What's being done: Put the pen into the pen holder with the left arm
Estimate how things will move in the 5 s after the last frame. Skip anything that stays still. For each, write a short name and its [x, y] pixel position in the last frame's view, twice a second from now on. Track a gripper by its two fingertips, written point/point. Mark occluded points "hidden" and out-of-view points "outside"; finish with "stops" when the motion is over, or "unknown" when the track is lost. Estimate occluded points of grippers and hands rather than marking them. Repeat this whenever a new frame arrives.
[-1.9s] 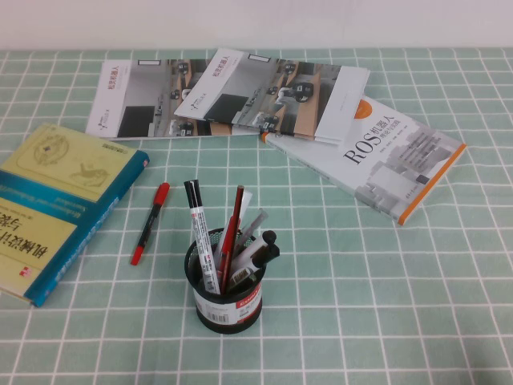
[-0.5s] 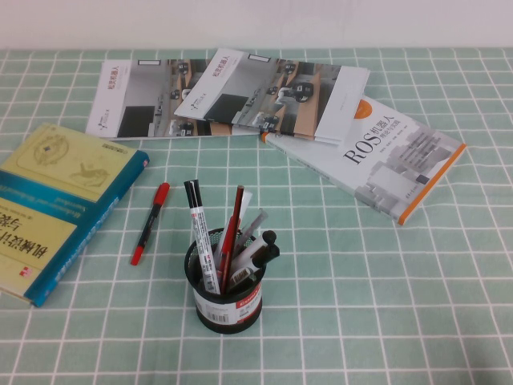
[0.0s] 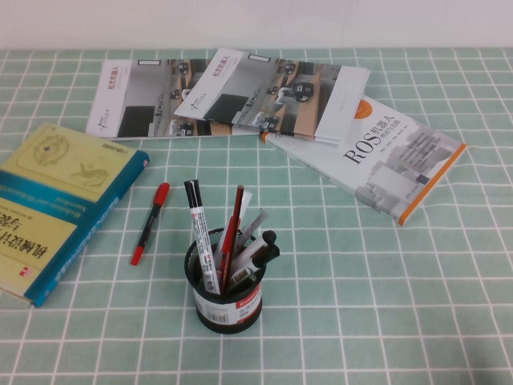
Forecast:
red and black pen: [150, 224] [150, 224] [150, 224] [150, 224] [150, 224] [150, 224] [150, 224] [146, 223] [140, 191] [130, 94] [134, 117]
black robot gripper: outside [5, 257]/[10, 269] [76, 179]/[78, 188] [135, 152]/[141, 152] [153, 192]/[161, 192] [138, 192]/[166, 199] [143, 208]/[169, 214] [147, 212]/[162, 216] [144, 181]/[153, 183] [137, 67]/[148, 72] [144, 88]/[151, 98]

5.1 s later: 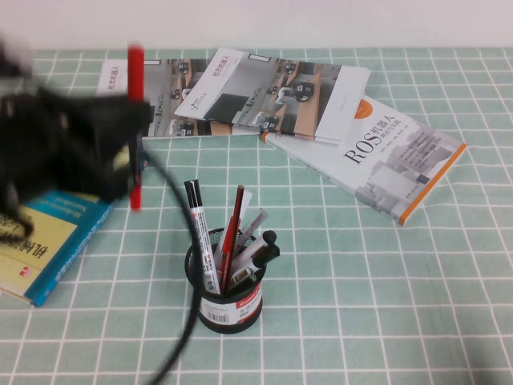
red and black pen: [135, 128] [152, 180] [144, 161] [133, 147] [158, 168] [192, 198] [221, 224] [228, 236] [233, 249] [238, 272] [238, 273]
black robot gripper: [146, 102]/[151, 112] [162, 154]/[167, 167] [152, 137]/[157, 147] [142, 120]/[149, 131] [165, 142]/[173, 153] [196, 173]/[205, 185] [222, 201]/[232, 213] [230, 215]/[239, 227] [230, 222]/[245, 239] [190, 215]/[223, 245] [103, 218]/[111, 230]

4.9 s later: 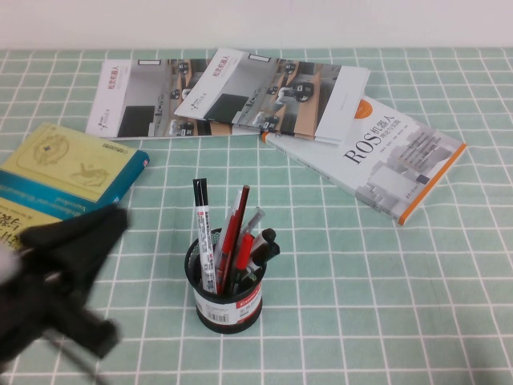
black robot gripper: [119, 207]/[126, 219] [42, 265]/[52, 274] [0, 273]/[2, 282] outside outside outside outside outside outside outside outside

